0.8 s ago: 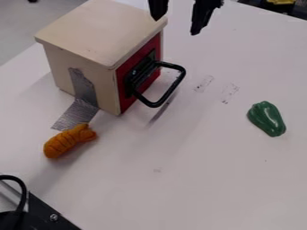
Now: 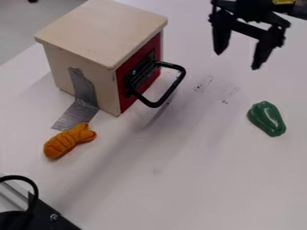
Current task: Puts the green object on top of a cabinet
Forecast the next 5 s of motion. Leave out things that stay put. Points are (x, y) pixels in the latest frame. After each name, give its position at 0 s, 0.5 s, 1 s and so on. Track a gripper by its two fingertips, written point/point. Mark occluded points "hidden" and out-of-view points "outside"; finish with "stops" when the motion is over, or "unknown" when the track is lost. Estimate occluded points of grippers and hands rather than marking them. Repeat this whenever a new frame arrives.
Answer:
green toy pepper: (267, 118) (267, 118) (267, 118) (265, 117) (265, 114) (264, 114) (228, 86) (183, 52) (139, 18) (112, 21) (103, 38)
black robot gripper: (218, 54)/(255, 69) (246, 81)/(283, 95) (258, 101)/(295, 113) (248, 115)/(284, 127) (250, 120)/(278, 131) (249, 121)/(272, 134) (210, 94)/(234, 106) (164, 60)/(188, 71) (117, 26)/(142, 35) (86, 28)/(113, 36) (72, 39)/(103, 47)

